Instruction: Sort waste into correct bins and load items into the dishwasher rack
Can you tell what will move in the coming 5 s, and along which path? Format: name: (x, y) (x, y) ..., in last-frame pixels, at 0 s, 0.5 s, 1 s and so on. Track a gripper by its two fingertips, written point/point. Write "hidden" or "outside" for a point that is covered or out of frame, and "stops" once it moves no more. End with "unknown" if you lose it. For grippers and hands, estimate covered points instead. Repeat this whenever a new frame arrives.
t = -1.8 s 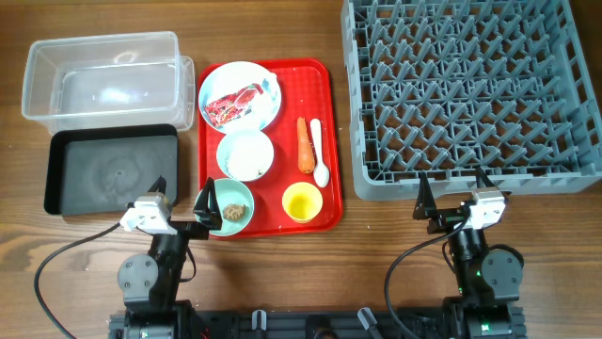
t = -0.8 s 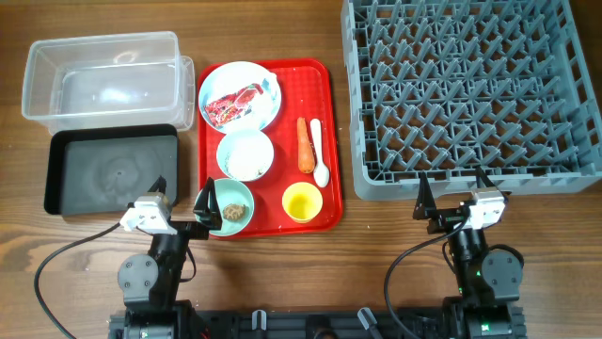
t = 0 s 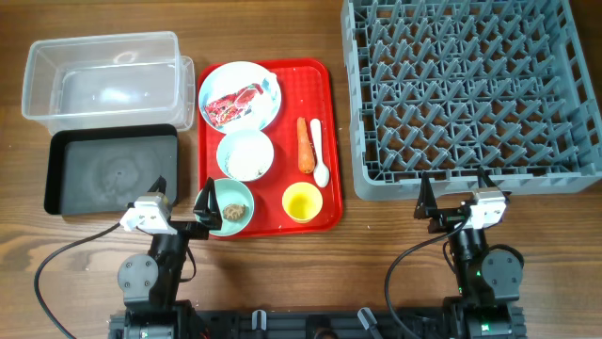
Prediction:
red snack wrapper: (233, 105) (233, 105) (233, 105) (233, 105) (233, 105) (233, 105) (233, 105) (235, 105) (237, 105) (240, 105) (216, 111)
large crumpled white napkin: (237, 96) (237, 96) (237, 96) (237, 96) (237, 96) (237, 96) (237, 96) (239, 97) (241, 98) (244, 96) (214, 69)
robot's left gripper: (164, 178)/(209, 179) (164, 179)/(209, 179) (164, 174)/(207, 169) (156, 132)/(202, 119) (172, 71)/(219, 65) (212, 82)/(253, 83) (211, 91)/(251, 90) (213, 92)/(252, 91) (226, 93)/(247, 93) (235, 89)/(235, 89) (209, 56)/(209, 56)
robot's right gripper: (425, 167)/(478, 162) (423, 167)/(472, 164) (425, 160)/(475, 159) (422, 151)/(474, 148) stops

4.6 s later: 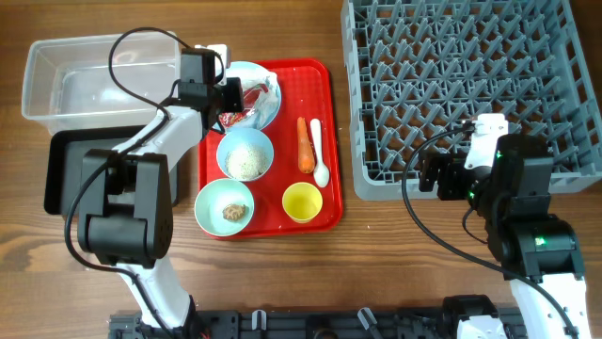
red snack wrapper: (241, 105) (209, 113) (193, 131) stops
large crumpled white napkin: (245, 96) (206, 63) (152, 61) (121, 82) (108, 90) stops
small white tissue: (252, 82) (252, 82) (252, 82) (252, 82) (252, 82) (252, 81) (253, 79) (255, 78) (261, 73) (199, 45) hidden
robot's left gripper: (233, 88)/(233, 88) (197, 45)/(197, 45) (111, 60)/(111, 60) (85, 84)/(128, 62) (174, 49)/(220, 41) (217, 64)/(257, 60) (232, 80)/(270, 85) (242, 87)/(268, 93) (255, 91)/(255, 91) (191, 37)/(191, 37) (102, 76)/(143, 62)

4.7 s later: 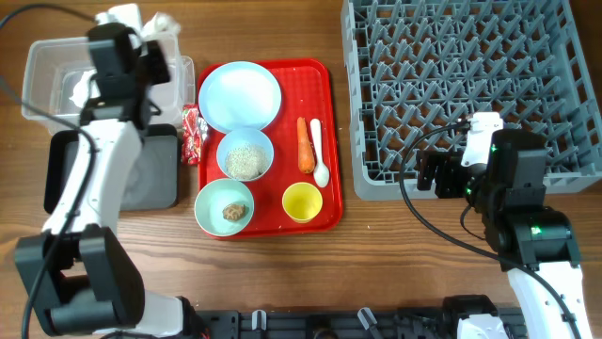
red snack wrapper: (193, 134) (193, 134) (193, 134) (193, 134) (193, 134) (194, 134) (195, 131) (168, 87) (134, 73) (105, 96) (96, 107)
small white tissue: (156, 28) hidden hidden (137, 83) (137, 83) (137, 83) (136, 83) hidden hidden hidden (135, 83)
robot's left gripper: (143, 48)/(143, 48) (121, 95)/(165, 79) (155, 137)/(199, 123) (178, 134)/(216, 124) (184, 140)/(220, 131) (197, 139)/(209, 136) (202, 140)/(202, 140) (179, 86)/(179, 86) (122, 78)/(126, 76) (135, 86)/(162, 75) (224, 133)/(250, 132)

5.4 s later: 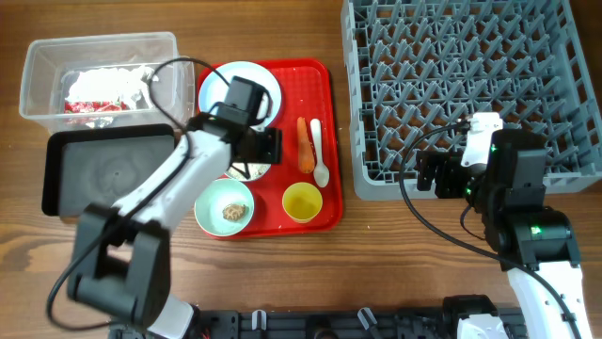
light blue bowl: (245, 154) (247, 154) (203, 138) (135, 147) (125, 143) (125, 141) (123, 142) (123, 140) (123, 136) (122, 133) (139, 125)
white rice: (245, 161) (247, 161) (203, 146) (131, 156) (119, 158) (125, 176) stops
robot's left gripper: (256, 149)/(281, 150) (279, 156)/(279, 156) (221, 127)/(221, 127) (148, 126)/(148, 126) (123, 126)/(123, 126) (112, 127)/(112, 127) (110, 128)/(110, 128) (109, 126)/(109, 126) (105, 121)/(105, 121) (104, 121)/(104, 121) (115, 117)/(115, 117)

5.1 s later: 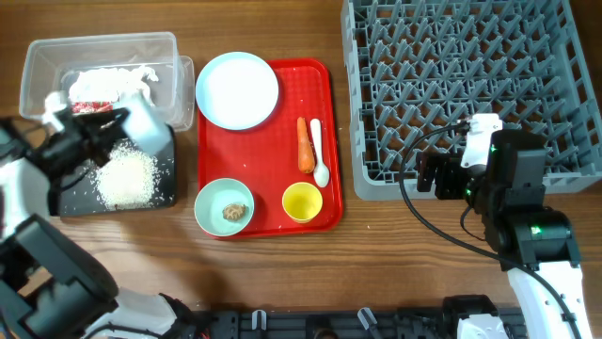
light blue bowl: (144, 123) (234, 123) (251, 137) (252, 141) stops
mint green bowl: (224, 207) (224, 207) (224, 207) (224, 207) (224, 207) (224, 207) (198, 190) (167, 168) (140, 149) (127, 137) (129, 133)
brown food scrap: (234, 212) (234, 212) (234, 212) (234, 212) (234, 212) (234, 212) (206, 197) (171, 178) (150, 167) hidden (138, 181)
robot's left gripper: (129, 112)/(129, 112) (243, 112)/(243, 112) (275, 131)/(275, 131) (261, 146)/(280, 144) (247, 183)/(268, 180) (242, 195)/(262, 193) (247, 193)/(247, 193) (202, 152)/(202, 152) (137, 132)/(137, 132) (117, 127)/(117, 127) (117, 126)/(117, 126)

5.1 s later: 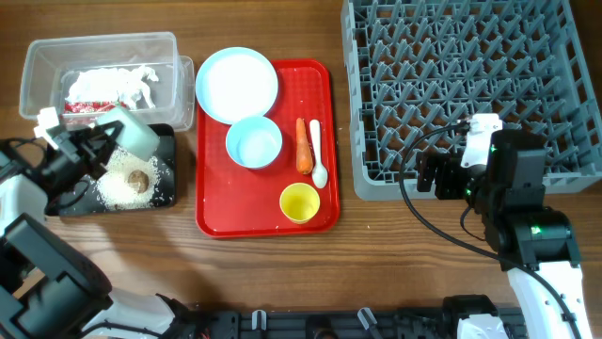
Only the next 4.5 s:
light blue bowl: (254, 142) (254, 142) (263, 139) (272, 136) (277, 135) stops
mint green bowl: (130, 133) (204, 132) (224, 164) (230, 171) (234, 176) stops
yellow cup: (299, 202) (299, 202) (299, 202) (299, 202) (299, 202) (299, 202) (298, 199) (296, 153) (309, 141) (327, 140)
robot's left gripper: (124, 124)/(124, 124) (208, 125)/(208, 125) (243, 157)/(243, 157) (255, 171)/(265, 172) (263, 182)/(282, 183) (266, 188)/(285, 190) (280, 198)/(280, 198) (278, 162)/(278, 162) (285, 127)/(285, 127) (311, 137)/(311, 137)
robot's right gripper: (419, 154)/(471, 149) (419, 154)/(471, 149) (419, 154)/(471, 149) (419, 154)/(471, 149) (416, 154)/(467, 150) (415, 155)/(465, 151) (415, 155)/(465, 151) (414, 146)/(464, 143) (366, 139)/(400, 112) (353, 153)/(366, 115)

